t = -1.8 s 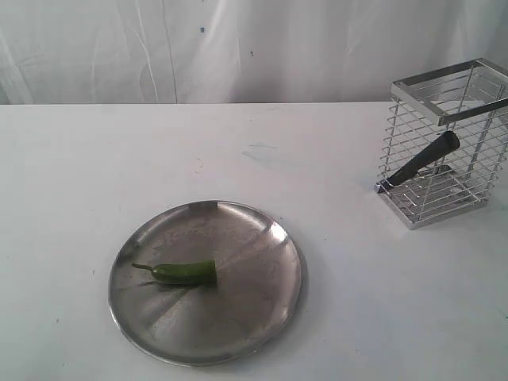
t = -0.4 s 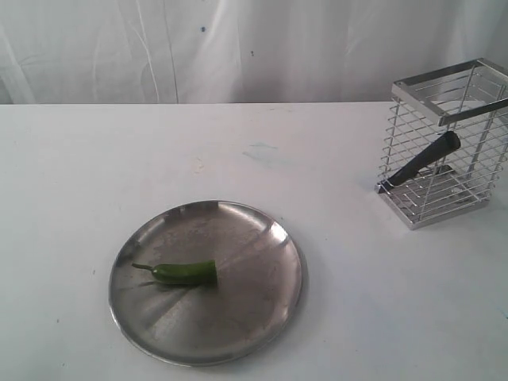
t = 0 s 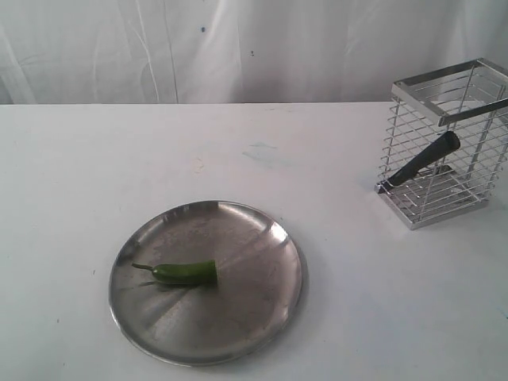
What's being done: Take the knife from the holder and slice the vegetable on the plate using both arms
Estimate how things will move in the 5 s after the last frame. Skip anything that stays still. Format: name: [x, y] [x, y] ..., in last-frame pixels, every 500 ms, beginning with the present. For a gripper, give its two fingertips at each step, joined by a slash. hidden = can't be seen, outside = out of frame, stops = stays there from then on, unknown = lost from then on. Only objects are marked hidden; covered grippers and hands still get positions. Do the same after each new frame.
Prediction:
black knife: [418, 162] [418, 162] [418, 162] [418, 162] [418, 162] [418, 162] [418, 162] [418, 162] [416, 161] [415, 159] [421, 147]
robot's right gripper: outside [446, 166]/[490, 155] [429, 157]/[481, 149] [437, 149]/[489, 141] [427, 158]/[478, 150] [419, 169]/[468, 161] [408, 168]/[455, 160] [402, 156]/[449, 149] [399, 167]/[445, 159] [408, 168]/[424, 166] [418, 158]/[433, 157]

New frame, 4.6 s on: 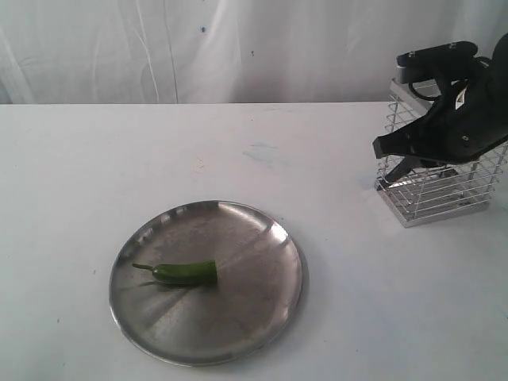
black knife: [415, 159] [422, 144] [429, 129] [424, 124] [367, 160] [310, 196] [289, 197] [292, 174] [307, 153] [312, 147] [315, 144]
robot's left gripper: outside outside outside outside outside outside outside outside [109, 223]/[111, 223] [33, 197]/[36, 199] [223, 286]/[225, 289]
robot's right gripper: [408, 168]/[423, 166] [422, 153]/[438, 152] [457, 142]/[476, 141] [451, 109]/[469, 109] [347, 170]/[359, 173] [327, 206]/[337, 206] [325, 207]/[335, 206] [327, 174]/[337, 176] [340, 153]/[351, 157] [346, 147]/[358, 151] [348, 145]/[360, 149]

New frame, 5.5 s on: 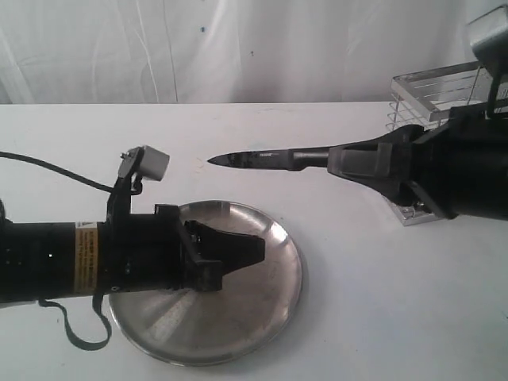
black knife: [295, 159] [278, 180] [265, 194] [257, 198] [249, 202] [253, 204] [250, 208] [257, 234] [266, 265] [294, 263] [299, 267]
robot's left gripper: [264, 252]/[266, 253] [275, 237]/[276, 236] [274, 234]/[276, 233] [273, 231]/[275, 230] [270, 224]/[272, 223] [270, 224]/[272, 223] [270, 231]/[272, 231] [269, 233]/[271, 233] [244, 257]/[246, 257] [238, 242]/[240, 243] [231, 256]/[233, 257]
robot's right gripper: [325, 161]/[336, 163] [288, 183]/[300, 184] [261, 213]/[275, 212] [249, 221]/[263, 219] [251, 228]/[265, 225] [260, 235]/[274, 232] [256, 254]/[269, 251] [252, 259]/[266, 256] [286, 300]/[300, 301] [288, 283]/[302, 288] [283, 316]/[297, 322]

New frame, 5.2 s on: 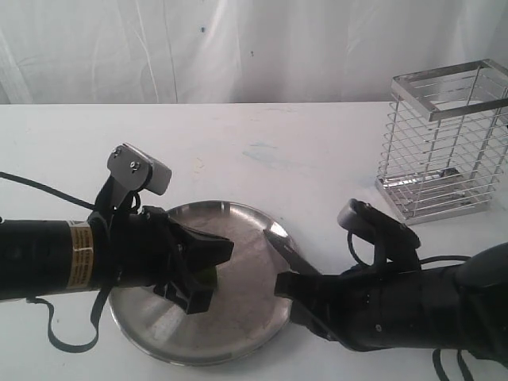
black knife: [301, 269] [298, 287] [296, 290] [281, 291] [282, 293] stops
robot's right gripper: [287, 317]/[300, 323] [279, 354]/[294, 359] [280, 363]/[294, 366] [276, 357]/[304, 365] [275, 351]/[304, 354] [286, 337]/[315, 337] [275, 310]/[317, 311] [300, 319]/[336, 318] [305, 360]/[340, 359] [289, 344]/[322, 345] [272, 338]/[303, 341]

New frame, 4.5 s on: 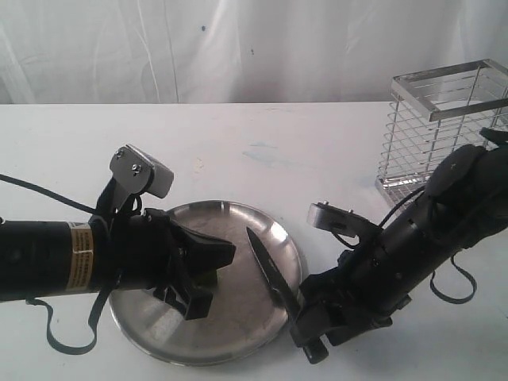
black knife: [283, 294] [283, 294] [282, 295] [277, 294] [280, 287] [309, 277] [331, 268] [329, 257] [330, 241] [326, 233] [318, 234]
green pepper: [181, 273] [181, 273] [181, 273] [181, 273] [181, 273] [181, 273] [181, 273] [181, 273] [181, 273] [186, 272] [196, 270]
robot's left gripper: [232, 254]/[235, 255] [232, 254]/[235, 255] [235, 253]/[237, 255] [235, 253]/[237, 255] [229, 230]/[231, 231] [81, 164]/[84, 167] [170, 291]/[171, 295] [199, 297]/[200, 300] [186, 287]/[189, 323] [189, 259]/[196, 298] [207, 256]/[216, 278]
robot's right gripper: [289, 344]/[322, 345] [272, 338]/[303, 341] [262, 334]/[289, 340] [270, 344]/[279, 347] [274, 335]/[284, 337] [337, 310]/[350, 308] [329, 311]/[344, 306] [336, 301]/[350, 294] [334, 291]/[349, 286] [335, 297]/[350, 291] [325, 292]/[340, 287]

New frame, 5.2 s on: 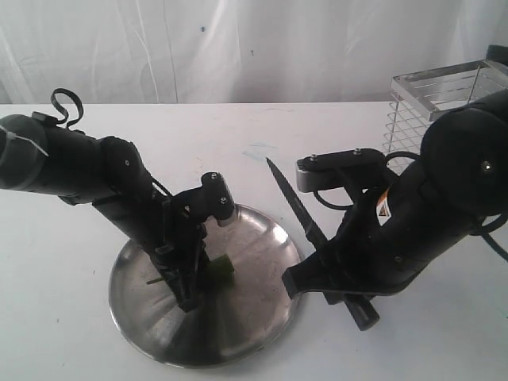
black knife: [318, 240] [320, 244] [302, 276] [277, 274] [253, 271] [254, 287] [252, 295] stops
robot's left gripper: [206, 266]/[215, 287] [205, 235]/[224, 269] [195, 170]/[197, 172] [197, 179]/[199, 180] [205, 161]/[206, 161] [225, 180]/[226, 180] [225, 180]/[226, 180] [225, 193]/[226, 192] stops
robot's right gripper: [326, 299]/[340, 294] [328, 304]/[343, 299] [315, 337]/[330, 331] [265, 324]/[280, 320] [254, 320]/[269, 316] [250, 340]/[266, 335] [250, 347]/[265, 342] [251, 346]/[266, 341] [253, 330]/[268, 326] [252, 341]/[267, 336] [250, 342]/[265, 338]

